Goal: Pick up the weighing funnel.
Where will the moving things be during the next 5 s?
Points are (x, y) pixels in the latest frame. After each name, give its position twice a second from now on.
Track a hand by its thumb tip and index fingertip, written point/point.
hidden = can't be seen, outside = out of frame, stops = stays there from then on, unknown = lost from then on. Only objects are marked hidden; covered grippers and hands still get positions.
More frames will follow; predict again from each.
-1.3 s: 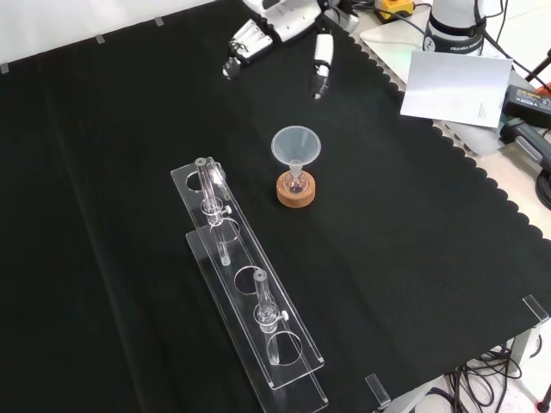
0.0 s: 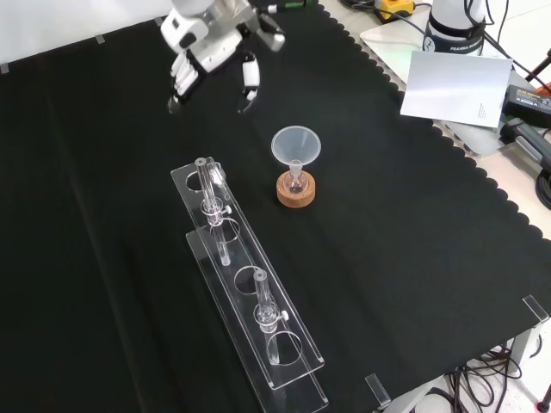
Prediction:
white five-fingered robot hand: (242, 110)/(172, 110) (236, 141)/(175, 147) (247, 156)/(187, 165) (251, 161)/(195, 169) (245, 166)/(193, 173) (242, 172)/(193, 178) (240, 175)/(193, 181) (237, 174)/(193, 178) (235, 174)/(191, 176) (233, 176)/(190, 176) (230, 171)/(189, 169)

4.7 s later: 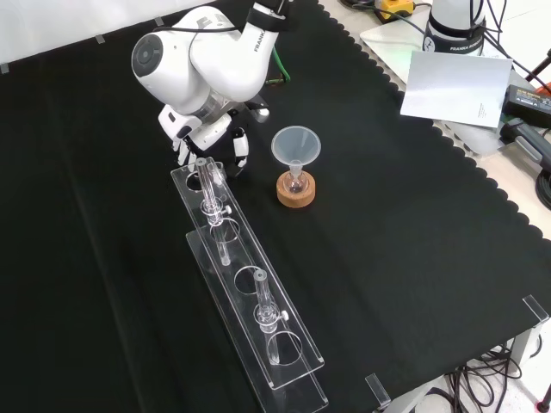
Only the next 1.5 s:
small glass weighing funnel: (215, 171) (213, 163) (211, 154) (209, 147)
white five-fingered robot hand: (232, 177)/(189, 176) (229, 166)/(189, 164) (227, 155)/(189, 151) (225, 146)/(189, 141)

